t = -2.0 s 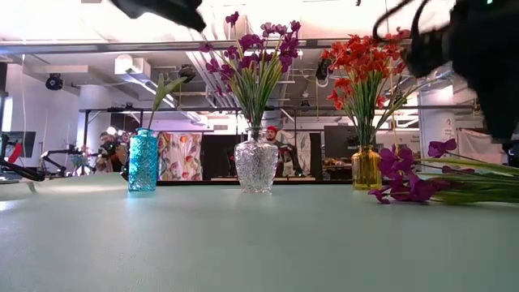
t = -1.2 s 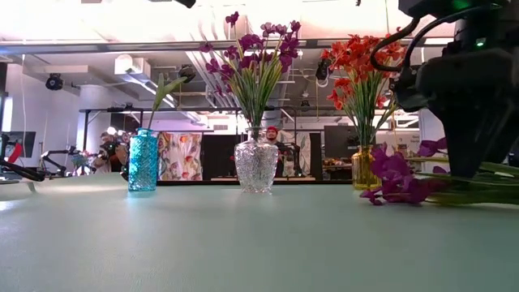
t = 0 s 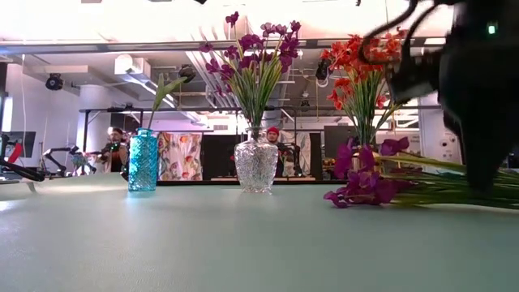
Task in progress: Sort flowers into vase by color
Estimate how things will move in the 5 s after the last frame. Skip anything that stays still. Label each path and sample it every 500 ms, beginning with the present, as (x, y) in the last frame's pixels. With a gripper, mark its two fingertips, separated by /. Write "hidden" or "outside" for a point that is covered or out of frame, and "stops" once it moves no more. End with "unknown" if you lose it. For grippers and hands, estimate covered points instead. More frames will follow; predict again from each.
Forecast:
purple flower bunch: (428, 180) (421, 172) (394, 108) (348, 18) (305, 6) hidden (290, 2) (296, 5) (305, 9) (300, 16) (280, 22)
robot's left gripper: outside (214, 2)/outside (197, 11)/outside outside outside (180, 49)/(184, 48) (205, 119)/(208, 130) (224, 94)/(224, 97) (200, 57)/(200, 57) (206, 86)/(207, 88) (212, 99)/(214, 101)
robot's right gripper: (473, 191)/(473, 190) (471, 213)/(472, 209) (423, 140)/(423, 140) outside outside outside outside outside outside (303, 4)/(303, 4) (282, 7)/(283, 7)

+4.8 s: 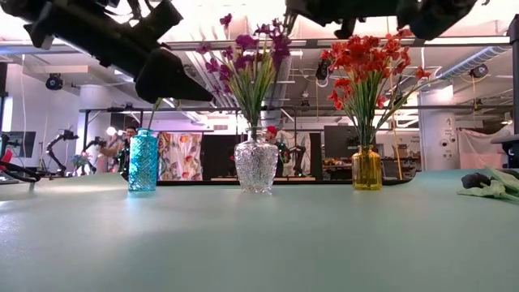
purple flower bunch: (288, 20) (271, 24) (268, 34) (268, 43) (268, 50) (267, 57) (264, 73) (263, 79) stops
robot's left gripper: (211, 96)/(213, 98) (211, 100)/(213, 102) (211, 100)/(213, 102) (211, 101)/(213, 103) (211, 101)/(213, 103) (211, 101)/(213, 103) (210, 102)/(212, 104) (210, 103)/(212, 105) (210, 102)/(212, 104) (210, 102)/(212, 103) (245, 91)/(247, 89)
robot's right gripper: (290, 4)/(291, 4) (274, 12)/(274, 12) (273, 23)/(274, 23) (273, 35)/(273, 35) (270, 45)/(270, 45) (266, 54)/(271, 56) (262, 67)/(278, 72) (269, 56)/(290, 65) (294, 50)/(313, 64) (322, 75)/(343, 99) (461, 80)/(474, 115)

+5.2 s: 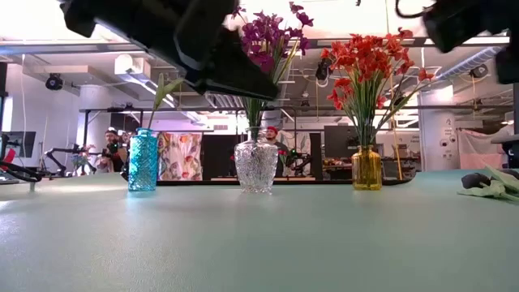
black tulip: (496, 190) (496, 190) (496, 190) (496, 190) (496, 190) hidden hidden hidden hidden (361, 193) (304, 194)
robot's left gripper: (275, 95)/(279, 93) (335, 101)/(343, 101) (471, 99)/(494, 98) (501, 134)/outside (498, 159)/outside (517, 203)/outside outside (475, 213)/(475, 213) (396, 230)/(396, 230) (308, 213)/(308, 213) (244, 207)/(244, 208)
robot's right gripper: outside outside outside/(488, 27) outside/(483, 33) outside/(481, 34) outside/(469, 35) outside/(468, 35) outside/(468, 34) outside/(466, 32) stops

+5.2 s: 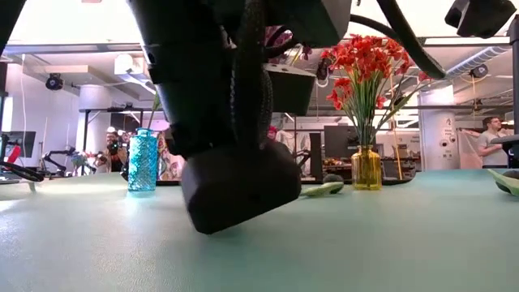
black tulip: (288, 194) (285, 194) (285, 194) (285, 194) (285, 194) (285, 194) (284, 194) (292, 190) hidden (69, 5) (85, 8)
robot's left gripper: (231, 210)/(234, 218) (262, 124)/(274, 141) (274, 106)/(280, 113) (306, 78)/(308, 77) (301, 138)/(315, 139) (298, 190)/(319, 192) (304, 201)/(315, 202) (315, 189)/(315, 189) outside outside outside
robot's right gripper: outside/(464, 31) outside/(463, 30) outside/(463, 30) outside/(455, 27) outside/(447, 29) outside/(423, 28) outside/(425, 29) outside/(425, 28) outside/(422, 26) outside outside

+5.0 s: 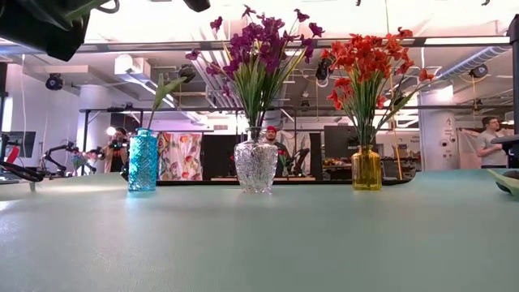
black tulip: (85, 8) (97, 5) (155, 10) (212, 14) (255, 25) (288, 41) (287, 44) (267, 39) (192, 19) (158, 30) (162, 38)
robot's left gripper: outside outside outside outside outside outside outside outside outside (174, 17)/(174, 17) (180, 35)/(180, 35)

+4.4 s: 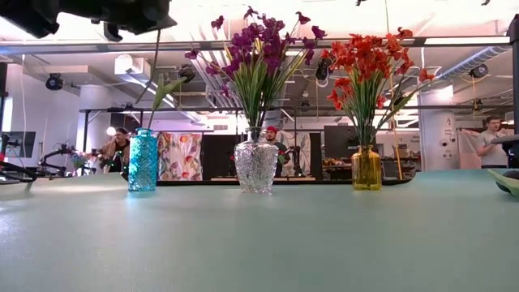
black tulip: (157, 28) (161, 36) (156, 43) (145, 48) (142, 54) (142, 58) (144, 63) (147, 80) (153, 101) stops
robot's left gripper: (177, 22)/(177, 22) (179, 34)/(179, 34) (166, 36)/(166, 36) (156, 48)/(156, 48) (152, 52)/(152, 52) (152, 56)/(152, 56) (155, 61)/(155, 61) (156, 69)/(162, 67) (150, 82)/(165, 79) (139, 75)/(158, 72) (132, 67)/(151, 62)

